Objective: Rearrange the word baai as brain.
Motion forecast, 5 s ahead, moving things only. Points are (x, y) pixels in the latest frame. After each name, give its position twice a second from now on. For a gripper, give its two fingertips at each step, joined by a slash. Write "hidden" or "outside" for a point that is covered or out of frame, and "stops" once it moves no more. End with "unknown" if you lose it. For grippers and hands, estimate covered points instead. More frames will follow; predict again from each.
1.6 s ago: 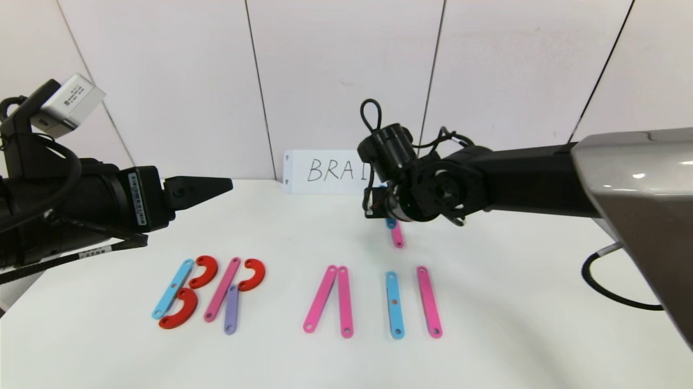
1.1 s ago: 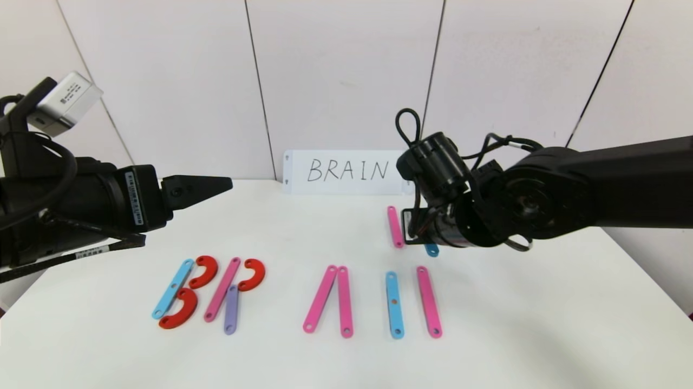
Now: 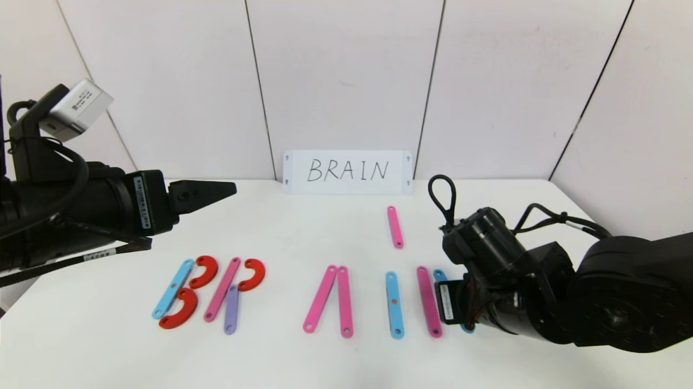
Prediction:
robot's right gripper: (452, 293)/(459, 293) (465, 308)/(473, 306) (477, 307)/(484, 305) (458, 306)/(465, 304) (452, 307)/(459, 305) (453, 305)/(459, 303) (456, 297)/(463, 296) (454, 292)/(460, 291) (455, 294)/(462, 292) stops

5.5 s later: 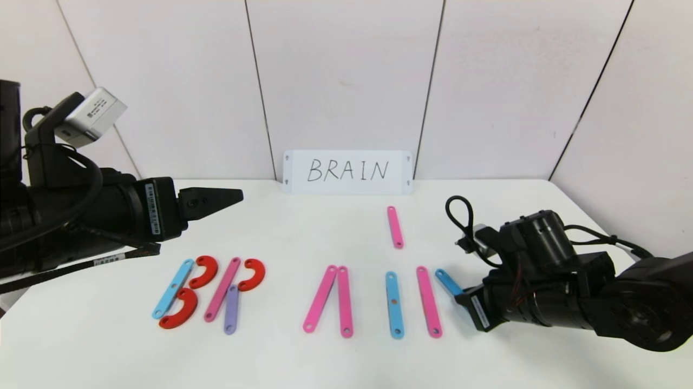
robot's right gripper: (463, 296)/(468, 293) (461, 293)/(466, 290) (460, 294)/(465, 291) (458, 294)/(464, 290) (456, 292)/(461, 289) (449, 297)/(468, 285) (442, 282)/(482, 261) (431, 255)/(471, 237) (399, 214)/(439, 212) (387, 226)/(428, 228) (379, 221)/(419, 222)

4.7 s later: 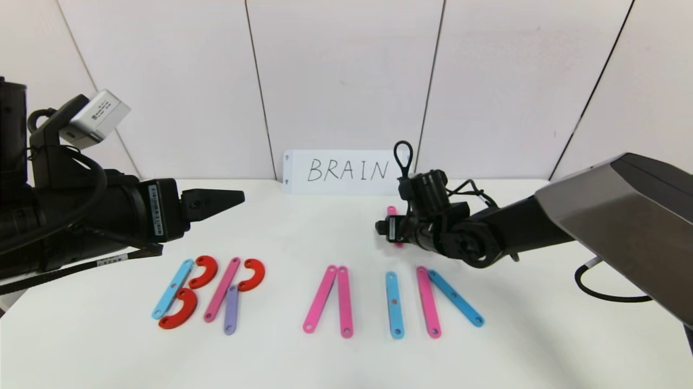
pink stick: (395, 227) (395, 227) (396, 227) (397, 227) (404, 221) (429, 221) (463, 235) (487, 254) (484, 272) (477, 280) (479, 283)
robot's right gripper: (383, 224)/(424, 225) (377, 223)/(417, 223) (380, 226)/(415, 225) (395, 225)/(404, 225) (403, 220)/(409, 220) (428, 219)/(434, 219) (463, 233)/(470, 233) (487, 253)/(495, 253) (481, 267)/(489, 267) (475, 278)/(482, 278) (476, 280)/(484, 280)

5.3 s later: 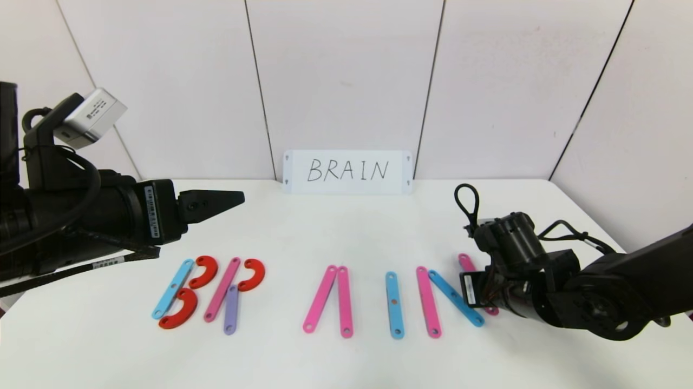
robot's right gripper: (475, 282)/(483, 281) (475, 284)/(482, 284) (475, 286)/(483, 285) (472, 287)/(488, 286) (461, 266)/(509, 266) (472, 259)/(525, 262) (488, 264)/(542, 268) (488, 270)/(541, 275) (485, 273)/(539, 278) stops

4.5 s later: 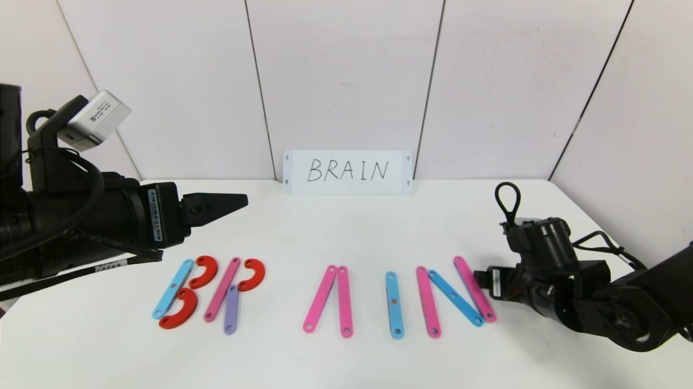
robot's left gripper: (186, 207)/(241, 201) (186, 207)/(241, 201) (185, 205)/(240, 199) (183, 205)/(239, 199) (178, 201)/(234, 194) (89, 184)/(160, 179) outside outside stops
robot's right gripper: (482, 275)/(535, 279) (482, 273)/(536, 277) (495, 227)/(550, 234) (493, 209)/(551, 216) (554, 182)/(626, 191) outside outside stops

